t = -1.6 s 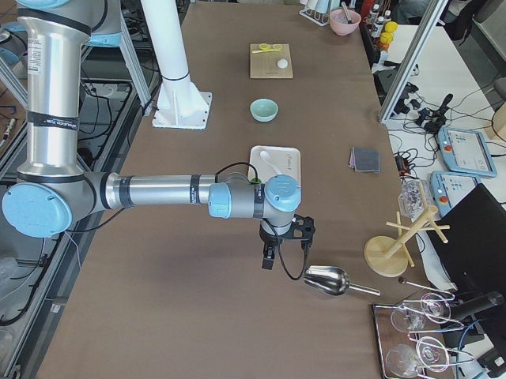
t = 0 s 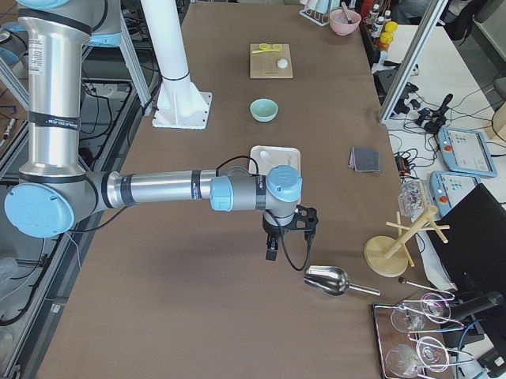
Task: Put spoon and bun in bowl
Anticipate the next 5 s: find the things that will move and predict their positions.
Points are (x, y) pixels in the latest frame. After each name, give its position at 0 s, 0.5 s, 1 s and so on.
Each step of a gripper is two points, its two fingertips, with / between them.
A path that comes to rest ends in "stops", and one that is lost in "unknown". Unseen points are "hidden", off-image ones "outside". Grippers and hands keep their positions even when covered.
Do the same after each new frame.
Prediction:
white ceramic spoon: (270, 163) (270, 163) (270, 163) (270, 163) (270, 163) (270, 163) (270, 163) (270, 163) (270, 163) (270, 156) (269, 142)
robot's left gripper: outside outside (300, 10)/(296, 15) (299, 22)/(294, 27) (297, 28)/(291, 32) stops
robot's right gripper: (275, 228)/(271, 254) (287, 197)/(288, 222) (286, 169)/(290, 191) (282, 151)/(280, 170) (278, 148)/(271, 164) (279, 155)/(270, 169) (280, 162)/(272, 176) (280, 160)/(272, 173) (277, 162)/(270, 174) (274, 166)/(270, 173) (274, 164)/(273, 166)

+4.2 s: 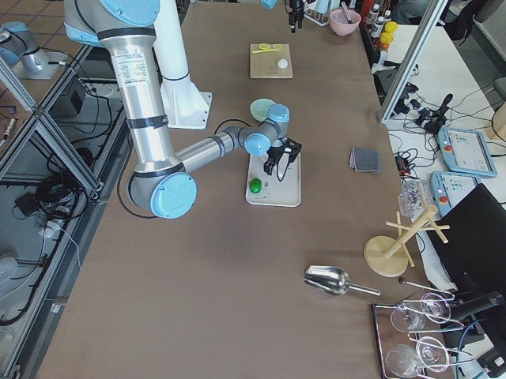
white ceramic spoon: (270, 163) (269, 149) (269, 135) (268, 123) (268, 112) (268, 102) (269, 101) (270, 100) (271, 100) (269, 108) hidden
robot's left gripper: (298, 30)/(291, 34) (298, 30)/(291, 34) (298, 31)/(292, 35) (296, 41)/(290, 47) (287, 56)/(281, 62) (283, 62)/(278, 68) (281, 65)/(279, 67) (285, 63)/(283, 64) (288, 64)/(287, 65) (288, 65)/(288, 66) (290, 68)/(289, 69)
robot's right gripper: (276, 163)/(269, 174) (273, 169)/(272, 171) (275, 151)/(274, 152) (274, 122)/(274, 123) (274, 110)/(273, 112) (274, 105)/(273, 106) (272, 104)/(272, 106) (272, 101)/(271, 102) (277, 102)/(277, 103) (277, 104)/(276, 108) (281, 97)/(277, 111)

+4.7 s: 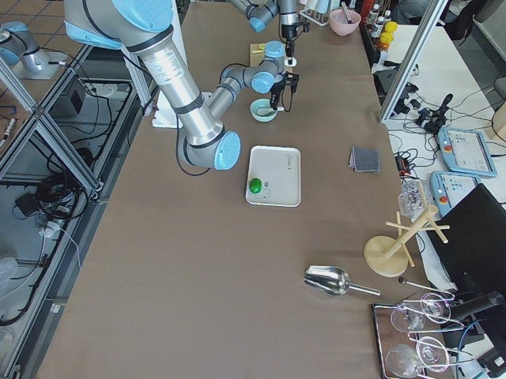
small white bun: (290, 62) hidden hidden hidden hidden hidden hidden (259, 111) stops
robot's left gripper: (289, 65)/(289, 66) (287, 72)/(287, 73) (274, 91)/(274, 92) (267, 103)/(267, 104) (266, 100)/(265, 105) (267, 98)/(265, 103) (279, 82)/(277, 88) (301, 37)/(297, 46) outside/(306, 7) outside outside
robot's right gripper: (277, 101)/(275, 109) (283, 101)/(280, 116) (288, 123)/(288, 139) (291, 139)/(293, 156) (294, 149)/(297, 166) (294, 154)/(298, 171) (293, 161)/(299, 179) (290, 188)/(296, 209) (289, 216)/(292, 240) (281, 238)/(282, 263) (277, 242)/(277, 268)

